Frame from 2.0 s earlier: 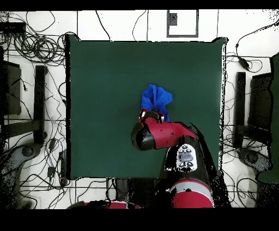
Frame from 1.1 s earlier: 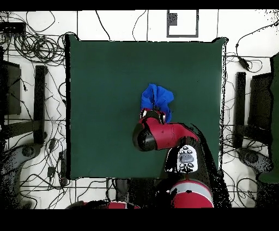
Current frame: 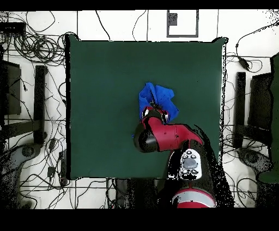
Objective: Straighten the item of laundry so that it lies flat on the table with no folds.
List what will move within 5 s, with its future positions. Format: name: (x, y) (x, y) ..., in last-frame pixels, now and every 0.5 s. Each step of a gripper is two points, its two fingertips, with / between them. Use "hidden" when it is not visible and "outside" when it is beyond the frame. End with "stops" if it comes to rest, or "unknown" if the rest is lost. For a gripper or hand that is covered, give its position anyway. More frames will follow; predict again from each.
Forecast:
gripper: (159, 105)/(159, 105) (159, 104)/(159, 104) (159, 104)/(159, 104) (153, 100)/(161, 103) (155, 100)/(164, 103) (155, 101)/(164, 103) (156, 99)/(164, 102) (155, 112)/(163, 117) (155, 123)/(162, 128) (156, 128)/(162, 132) (158, 129)/(164, 134)

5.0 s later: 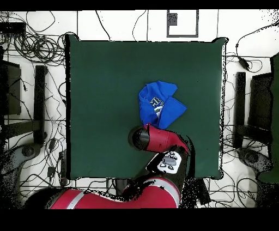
gripper: (158, 129)/(164, 134) (165, 128)/(165, 128) (169, 121)/(169, 121) (171, 121)/(171, 121) (170, 122)/(170, 122) (169, 123)/(169, 123) (166, 123)/(166, 123) (165, 124)/(165, 124) (165, 125)/(165, 125) (166, 126)/(166, 126) (167, 127)/(167, 127)

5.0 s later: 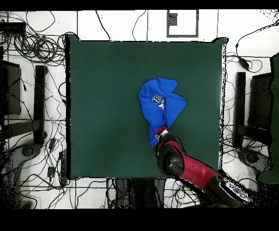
blue printed T-shirt: (162, 110) (162, 110) (162, 110) (163, 111) (164, 112) (164, 113) (167, 117) (169, 122) stops
gripper: (167, 127)/(167, 127) (166, 126)/(166, 126) (168, 125)/(168, 125) (173, 126)/(173, 126) (174, 127)/(174, 127) (174, 131)/(174, 131) (179, 138)/(179, 138) (185, 142)/(185, 142) (183, 142)/(183, 142) (182, 142)/(183, 143) (181, 139)/(186, 144)

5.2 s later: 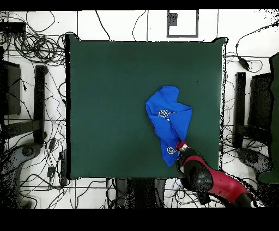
blue printed T-shirt: (170, 122) (170, 122) (172, 122) (175, 122) stops
gripper: (181, 138)/(186, 143) (182, 136)/(187, 141) (191, 136)/(195, 141) (198, 137)/(203, 143) (193, 135)/(198, 141) (187, 133)/(192, 138) (181, 133)/(186, 138) (177, 128)/(182, 133) (177, 128)/(182, 133) (177, 128)/(182, 133) (178, 130)/(178, 130)

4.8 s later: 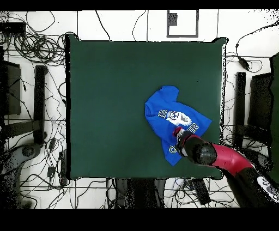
blue printed T-shirt: (175, 122) (175, 122) (174, 122) (173, 122) (172, 122) (172, 122) (171, 122) (169, 123) (167, 124) stops
gripper: (178, 129)/(181, 131) (178, 130)/(178, 130) (177, 128)/(177, 128) (167, 123)/(167, 123) (162, 123)/(162, 123) (162, 123)/(162, 123) (160, 126)/(162, 128) (156, 128)/(161, 133) (153, 131)/(158, 135) stops

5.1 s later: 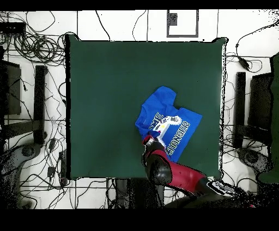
blue printed T-shirt: (166, 125) (164, 126) (161, 128) (160, 129) (159, 129) stops
gripper: (151, 132)/(156, 137) (145, 136)/(150, 141) (138, 142)/(143, 146) (133, 142)/(138, 147) (130, 141)/(136, 146) (123, 140)/(129, 145) (127, 135)/(132, 142) (135, 131)/(140, 138) (139, 129)/(143, 136) (143, 128)/(147, 135) (145, 126)/(149, 133)

